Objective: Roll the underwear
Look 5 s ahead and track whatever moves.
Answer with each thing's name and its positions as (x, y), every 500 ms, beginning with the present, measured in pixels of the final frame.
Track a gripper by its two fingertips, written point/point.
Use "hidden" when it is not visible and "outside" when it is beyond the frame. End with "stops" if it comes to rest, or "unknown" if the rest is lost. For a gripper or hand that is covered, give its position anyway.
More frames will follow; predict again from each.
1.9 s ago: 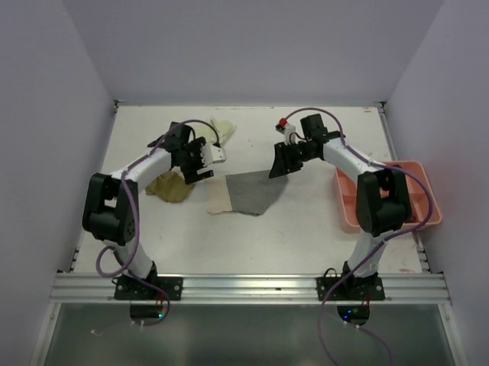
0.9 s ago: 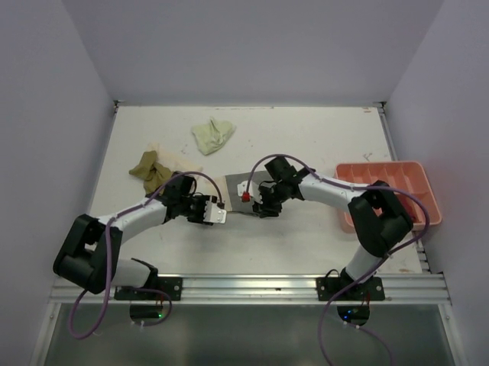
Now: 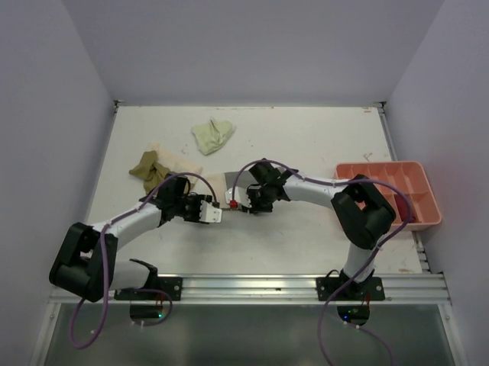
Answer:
grey underwear with beige waistband: (244, 191) (244, 194) (245, 200) (246, 205) (247, 210) (246, 207) (244, 206) (244, 204) stops
robot's left gripper: (209, 204)/(208, 215) (210, 208)/(209, 216) (210, 211)/(210, 215) (208, 219)/(208, 219) (209, 227)/(209, 227) (208, 216)/(208, 216) (207, 208)/(207, 208) (207, 202)/(207, 202) (207, 198)/(207, 198) stops
robot's right gripper: (253, 212)/(253, 212) (253, 216)/(253, 216) (253, 217)/(253, 217) (255, 219)/(255, 219) (257, 226)/(257, 226) (256, 213)/(256, 213) (255, 203)/(255, 203) (254, 200)/(254, 200) (252, 195)/(252, 195) stops

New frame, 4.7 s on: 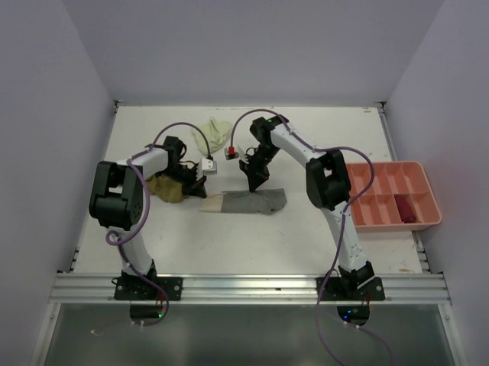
robot's left gripper: (207, 196)/(207, 196) (206, 194)/(206, 194) (201, 180)/(204, 189) (213, 187)/(215, 191) (223, 197)/(225, 198) (223, 192)/(225, 192) (223, 192)/(224, 192) (223, 192)/(224, 192) (222, 192)/(223, 192) (219, 191)/(221, 191) (216, 200)/(217, 201)
robot's right gripper: (251, 191)/(251, 191) (250, 194)/(250, 194) (250, 194)/(250, 194) (251, 195)/(251, 195) (249, 195)/(249, 190) (245, 175)/(247, 173) (222, 193)/(228, 196) (231, 199)/(239, 204) (242, 203)/(250, 207) (253, 197)/(262, 201) (255, 197)/(266, 200)

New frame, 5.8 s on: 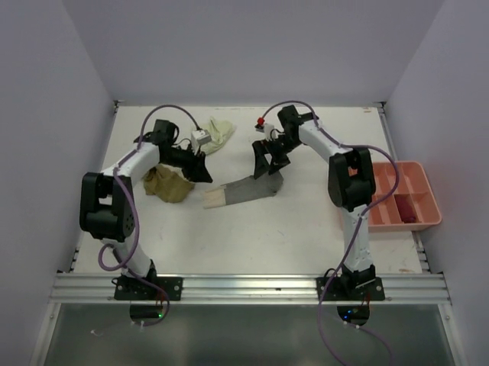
grey underwear with beige waistband: (244, 190) (244, 192) (244, 195) (246, 197) (249, 197) stops
robot's left gripper: (210, 176)/(213, 181) (215, 178)/(220, 187) (213, 202)/(218, 211) (219, 218)/(222, 228) (233, 222)/(235, 230) (223, 187)/(226, 202) (228, 217)/(220, 228) (240, 225)/(230, 233) (243, 228)/(236, 232) (240, 231)/(238, 232) (241, 233)/(241, 233)
robot's right gripper: (255, 178)/(269, 174) (262, 187)/(278, 183) (268, 198)/(285, 195) (256, 182)/(272, 182) (245, 166)/(261, 167) (251, 150)/(267, 147) (254, 188)/(264, 184) (250, 202)/(258, 199) (251, 208)/(259, 205) stops

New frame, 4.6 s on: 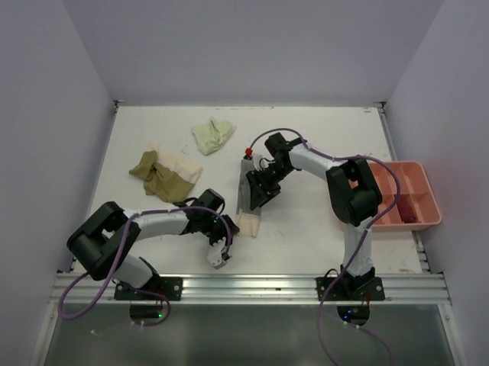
grey underwear with beige waistband: (251, 197) (251, 199) (251, 195) (251, 190) (249, 189) (247, 188) (246, 188) (246, 188) (246, 194) (246, 200) (248, 204)
robot's left gripper: (239, 232)/(238, 232) (242, 233)/(242, 233) (242, 221)/(242, 221) (244, 208)/(244, 208) (236, 203)/(236, 203) (239, 205)/(239, 205) (240, 204)/(240, 204) (239, 205)/(239, 205) (234, 204)/(236, 204) (213, 185)/(216, 195) (229, 226)/(225, 238)
robot's right gripper: (251, 209)/(259, 206) (255, 206)/(261, 203) (262, 196)/(268, 192) (264, 196)/(270, 191) (261, 195)/(267, 191) (257, 208)/(259, 194) (247, 227)/(245, 211) (242, 219)/(241, 213) (236, 222)/(236, 221) (238, 226)/(239, 226) (239, 232)/(239, 231)

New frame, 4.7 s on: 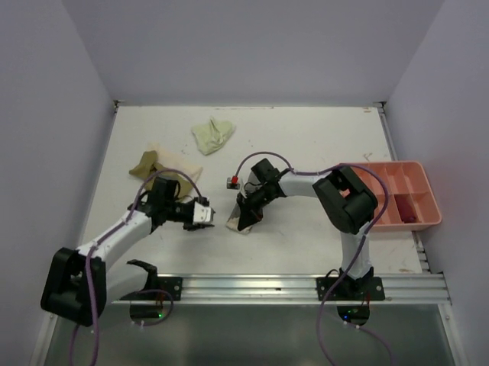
grey underwear with beige waistband: (247, 202) (248, 205) (258, 208) (269, 211) (274, 211) (271, 208) (264, 208) (261, 208) hidden hidden hidden
robot's left gripper: (215, 213)/(214, 225) (233, 227)/(228, 238) (242, 227)/(237, 238) (244, 227)/(242, 233) (245, 232)/(244, 234) (246, 232)/(246, 232) (255, 235)/(255, 235) (250, 236)/(250, 236) (250, 236)/(250, 236) (250, 236)/(250, 236) (238, 212)/(242, 214)
robot's right gripper: (238, 229)/(238, 229) (240, 233)/(240, 233) (242, 234)/(242, 234) (245, 235)/(245, 235) (247, 237)/(247, 237) (256, 202)/(257, 196) (282, 189)/(285, 180) (275, 225)/(274, 209) (257, 243)/(252, 227) (259, 238)/(258, 232) (256, 234)/(256, 233)

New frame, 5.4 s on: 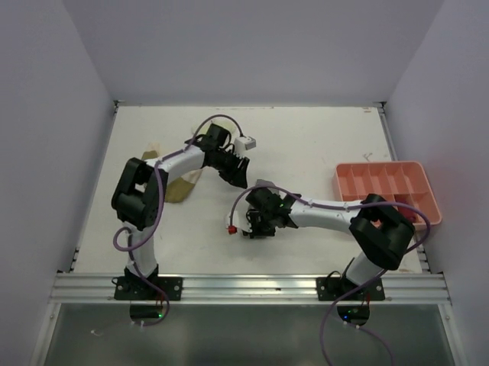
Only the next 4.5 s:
grey underwear with beige waistband: (261, 207) (259, 207) (248, 205) (241, 207) (241, 208) (241, 209) (242, 208) (244, 205) (246, 207) hidden
robot's left gripper: (241, 182)/(247, 186) (257, 180)/(258, 181) (234, 176)/(234, 176) (218, 164)/(225, 167) (211, 195)/(213, 209) (230, 224)/(226, 238) (233, 232)/(232, 235) (236, 236)/(235, 236) (242, 231)/(242, 231) (242, 229)/(242, 229)
robot's right gripper: (257, 234)/(257, 233) (257, 232)/(256, 231) (250, 228)/(250, 227) (242, 236)/(242, 235) (242, 234)/(242, 233) (240, 235)/(240, 234) (240, 235)/(240, 235) (248, 212)/(250, 203) (272, 190)/(275, 180) (266, 235)/(264, 222)

